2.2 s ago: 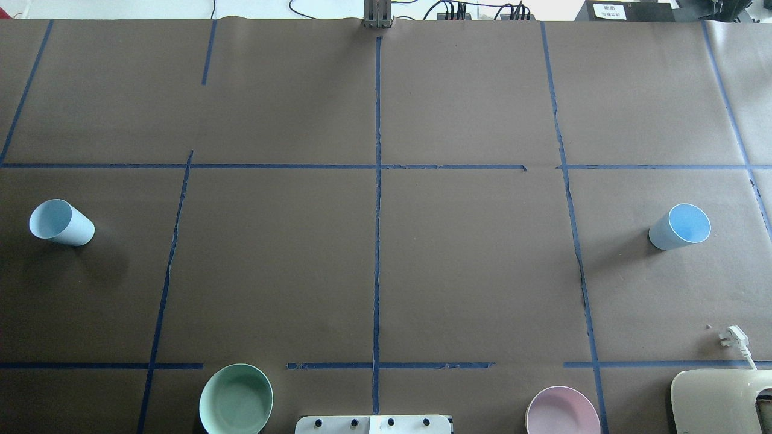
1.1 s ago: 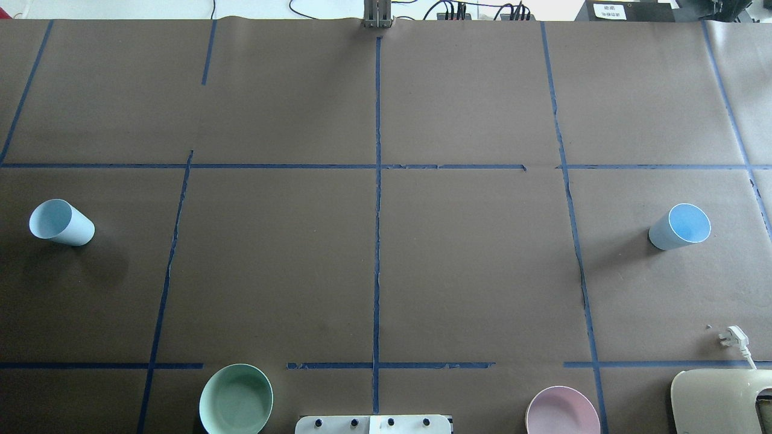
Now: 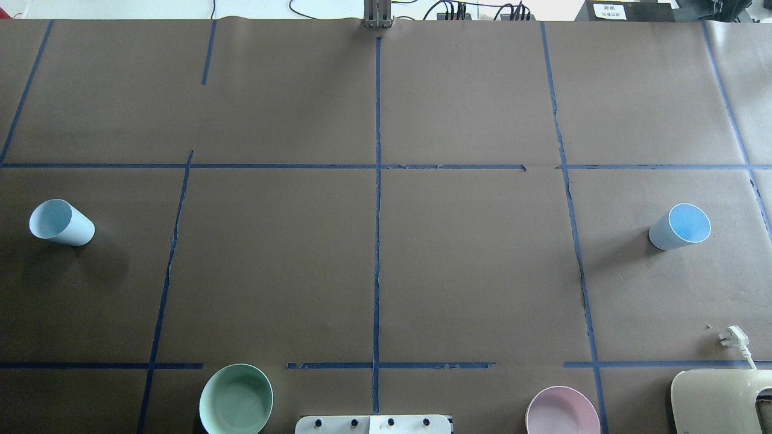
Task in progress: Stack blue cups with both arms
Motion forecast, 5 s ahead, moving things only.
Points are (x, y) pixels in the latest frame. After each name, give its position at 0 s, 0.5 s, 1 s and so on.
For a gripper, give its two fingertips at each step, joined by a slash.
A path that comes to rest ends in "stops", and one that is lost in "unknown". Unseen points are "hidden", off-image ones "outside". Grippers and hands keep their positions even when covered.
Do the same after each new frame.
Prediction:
pale blue cup: (62, 223) (62, 223) (62, 223) (62, 223) (68, 221) (121, 205) (174, 189) (228, 177) (296, 196) (363, 216) (370, 217)
robot's left gripper: outside outside/(9, 211) outside/(44, 224) (15, 225)/(60, 224) (36, 230)/(57, 230) (59, 230)/(60, 230) (120, 193)/(121, 193) (264, 195)/(266, 195) (351, 215)/(353, 215) (351, 228)/(364, 226) (331, 217)/(375, 213)

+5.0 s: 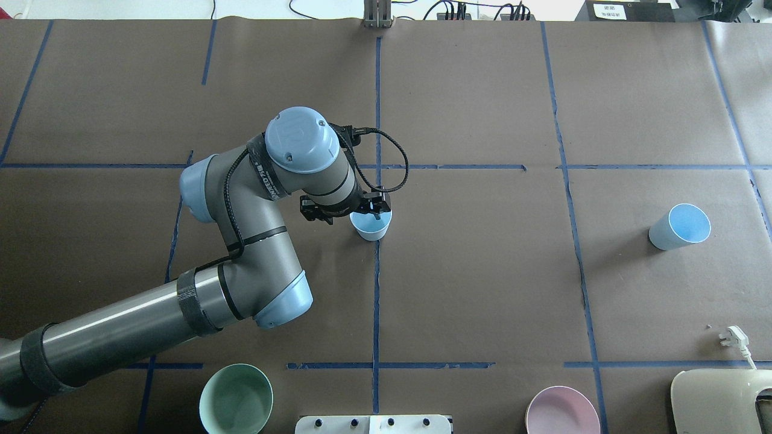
blue cup: (680, 227) (680, 227) (680, 227) (680, 227) (680, 227) (680, 227) (680, 227) (680, 227) (680, 227) (628, 204) (575, 181)
robot's left gripper: (332, 219)/(375, 214) (260, 190)/(310, 193) (72, 147)/(119, 161) outside outside stops
robot's right gripper: outside outside outside outside outside (731, 198)/outside (695, 212)/(736, 211) (683, 226)/(724, 224) (676, 232)/(703, 230) (680, 227)/(681, 227) (622, 189)/(624, 189)

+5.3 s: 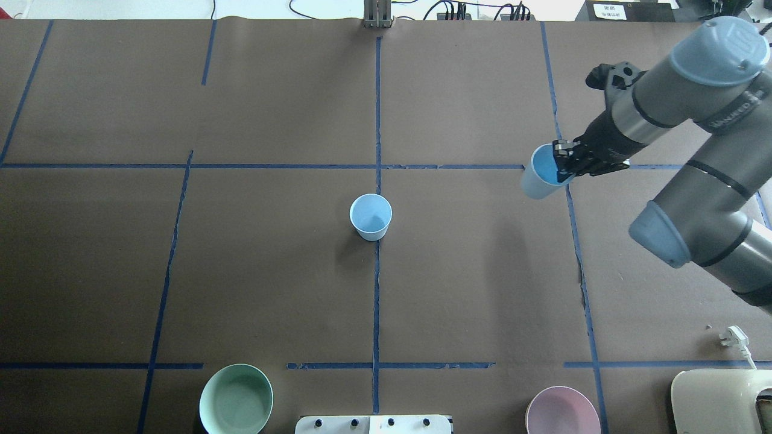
blue cup: (548, 170) (452, 187) (385, 200) (370, 204) (370, 212) stops
robot's right gripper: (559, 179)/(561, 180) (441, 198)/(443, 198) (395, 211)/(397, 212) (388, 209)/(389, 210) (376, 207)/(399, 215) (398, 177)/(446, 189) (547, 134)/(593, 135) (730, 151)/(771, 141) outside outside outside

